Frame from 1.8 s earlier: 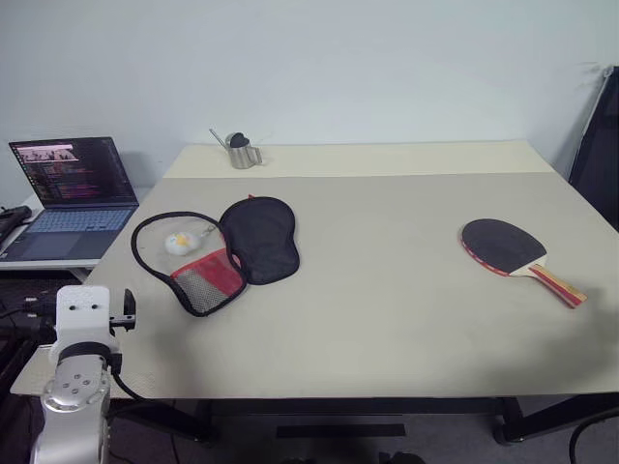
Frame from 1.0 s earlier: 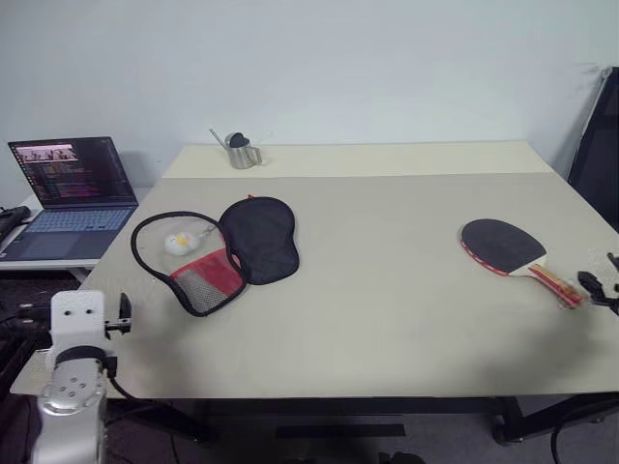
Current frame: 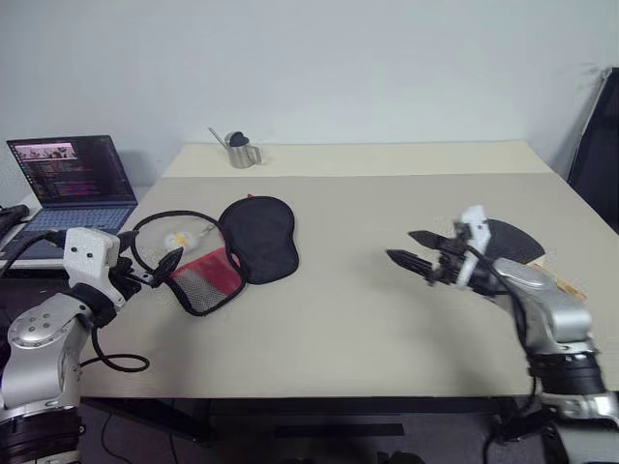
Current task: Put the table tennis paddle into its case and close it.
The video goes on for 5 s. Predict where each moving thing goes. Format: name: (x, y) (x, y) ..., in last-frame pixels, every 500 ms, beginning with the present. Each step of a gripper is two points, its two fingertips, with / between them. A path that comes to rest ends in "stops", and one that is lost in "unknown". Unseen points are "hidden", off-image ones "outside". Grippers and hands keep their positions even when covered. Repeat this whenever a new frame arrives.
left gripper: (138, 231)/(184, 247) (223, 244)/(260, 260) (259, 237)/(311, 246) (253, 242)/(307, 247) (263, 242)/(315, 247) (267, 242)/(317, 246) (284, 246)/(314, 251) (291, 243)/(315, 247) (274, 247)/(312, 250) (269, 251)/(316, 256) (285, 252)/(309, 257)
right gripper: (386, 250)/(407, 233) (361, 256)/(381, 239) (382, 263)/(402, 241) (384, 281)/(399, 251) (380, 287)/(394, 255) (379, 288)/(393, 255) (386, 282)/(400, 251) (395, 278)/(411, 248) stops

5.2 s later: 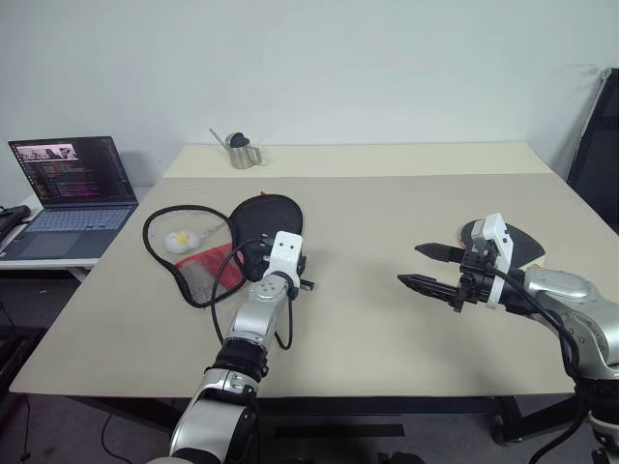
black and red paddle case: (225, 246) (261, 244) (296, 241) (323, 241) (346, 241) (340, 241) (332, 241) (326, 241) stops
table tennis paddle: (514, 255) (526, 260) (538, 265) (538, 265) (538, 265) (530, 261) (519, 257) (512, 255) stops
white duck zipper charm: (183, 243) (218, 231) (252, 219) (279, 217) (301, 214) (294, 214) (286, 215) (280, 216) (277, 217) stops
left gripper: (292, 253)/(302, 256) (317, 262)/(325, 265) (341, 271)/(348, 275) (368, 273)/(375, 276) (388, 276)/(395, 280) (354, 258)/(367, 267) (311, 234)/(331, 249) (278, 225)/(305, 245) (263, 223)/(288, 244) (267, 222)/(293, 244) (281, 229)/(305, 257)
right gripper: (397, 276)/(414, 247) (409, 270)/(427, 242) (422, 264)/(441, 236) (449, 271)/(470, 244) (450, 274)/(472, 246) (431, 265)/(453, 238) (408, 253)/(429, 228) (379, 253)/(401, 231) (360, 260)/(379, 237) (349, 260)/(368, 238) (368, 259)/(373, 254)

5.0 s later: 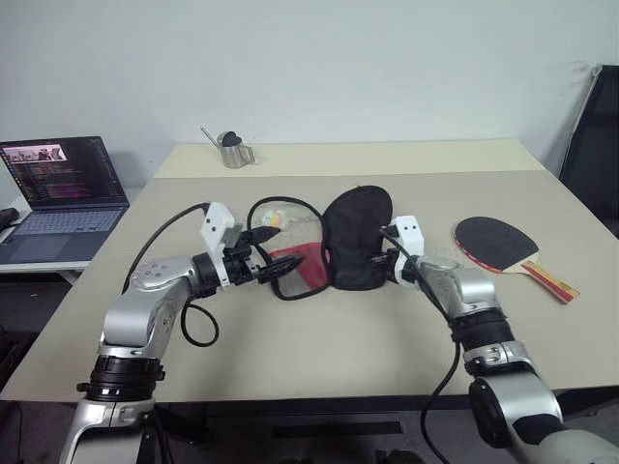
black and red paddle case: (322, 243) (340, 249) (357, 256) (360, 258) (365, 258) (363, 258) stops
table tennis paddle: (508, 253) (508, 253) (508, 253) (514, 255) (514, 255) (514, 255) (511, 254) (505, 252) (499, 247) (492, 235) (483, 218)
white duck zipper charm: (275, 218) (289, 220) (304, 221) (306, 221) (310, 221) (309, 221) stops
left gripper: (281, 229)/(305, 257) (300, 236)/(321, 266) (312, 241)/(333, 273) (314, 241)/(335, 272) (354, 239)/(373, 275) (383, 242)/(404, 286) (383, 243)/(403, 287) (382, 245)/(399, 287) (373, 246)/(390, 287) (352, 248)/(370, 286) (333, 249)/(352, 283)
right gripper: (368, 259)/(373, 254) (390, 265)/(395, 261) (406, 271)/(410, 267) (425, 249)/(454, 242) (486, 254)/(522, 238) (536, 278)/(567, 250) (520, 296)/(554, 285) (498, 291)/(533, 280) (494, 273)/(523, 266) (492, 263)/(513, 258) (486, 246)/(501, 244)

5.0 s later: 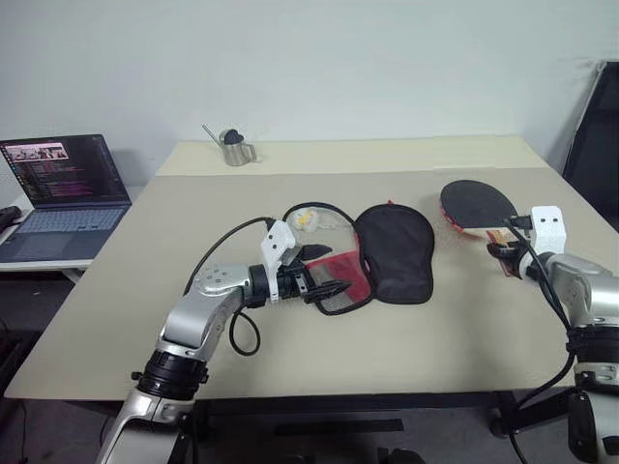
table tennis paddle: (483, 218) (421, 215) (385, 225) (386, 231) (388, 238) (387, 240) (387, 243) (387, 243) (387, 243) (393, 244) (397, 244)
left gripper: (333, 249)/(352, 283) (328, 251)/(346, 285) (328, 249)/(348, 283) (327, 250)/(347, 284) (326, 251)/(346, 285) (326, 252)/(346, 286) (325, 253)/(345, 287) (323, 253)/(343, 287) (291, 238)/(316, 265) (244, 245)/(271, 266) (282, 250)/(308, 270)
right gripper: (486, 246)/(501, 244) (427, 246)/(440, 243) (391, 258)/(403, 254) (389, 263)/(402, 259) (386, 268)/(400, 264) (379, 267)/(404, 262) (368, 265)/(411, 257) (360, 253)/(402, 246) (362, 249)/(401, 238) (402, 262)/(425, 235) (400, 260)/(424, 233)

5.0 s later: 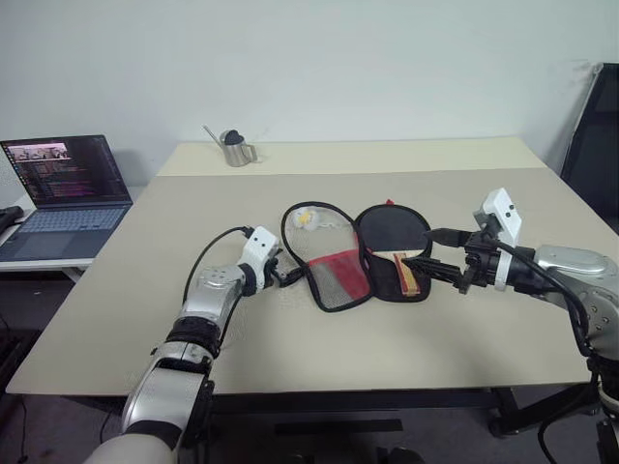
black and red paddle case: (358, 254) (369, 246) (389, 248) (396, 249) (398, 249) (392, 249) (383, 248) (375, 247) (354, 263) (338, 291) (339, 305)
table tennis paddle: (397, 244) (397, 244) (399, 244) (397, 245) (399, 245) (393, 244) (383, 244) (375, 244) (354, 259) (338, 287) (339, 300)
white duck zipper charm: (306, 218) (308, 218) (312, 218) (311, 218) (314, 218) (309, 218) (300, 219) (294, 221) (289, 221) (298, 223) (300, 231)
left gripper: (282, 250)/(308, 270) (331, 247)/(354, 270) (359, 235)/(382, 262) (355, 228)/(376, 258) (313, 228)/(333, 255) (312, 225)/(332, 253) (309, 223)/(330, 252) (308, 224)/(329, 253) (288, 270)/(303, 303) (293, 303)/(303, 342) (294, 308)/(303, 350)
right gripper: (400, 260)/(424, 233) (446, 254)/(472, 227) (450, 257)/(476, 232) (445, 254)/(473, 234) (421, 253)/(449, 244) (406, 259)/(437, 252) (394, 260)/(418, 253) (389, 261)/(397, 259) (365, 277)/(370, 276) (348, 306)/(355, 304) (349, 322)/(356, 321)

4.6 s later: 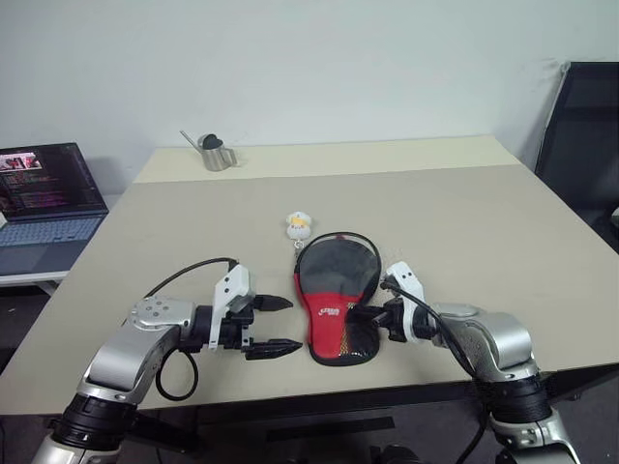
black and red paddle case: (339, 296) (339, 308) (341, 317) stops
table tennis paddle: (339, 292) (339, 302) (341, 310) stops
white duck zipper charm: (299, 226) (300, 233) (303, 238) (307, 239) (307, 239) (307, 239) (307, 239) (307, 239) (308, 238) (310, 238) (324, 237)
left gripper: (293, 304)/(303, 345) (295, 309)/(303, 351) (296, 313)/(304, 356) (297, 312)/(305, 353) (286, 285)/(303, 318) (280, 243)/(305, 264) (295, 219)/(323, 234) (289, 239)/(322, 249) (296, 238)/(319, 249) (302, 237)/(314, 246) (315, 235)/(325, 243)
right gripper: (348, 311)/(355, 309) (349, 324)/(357, 324) (353, 335)/(362, 336) (364, 326)/(381, 319) (348, 305)/(373, 284) (322, 297)/(346, 274) (321, 300)/(346, 281) (321, 299)/(346, 281) (325, 300)/(348, 283) (331, 301)/(351, 285) (336, 307)/(357, 291)

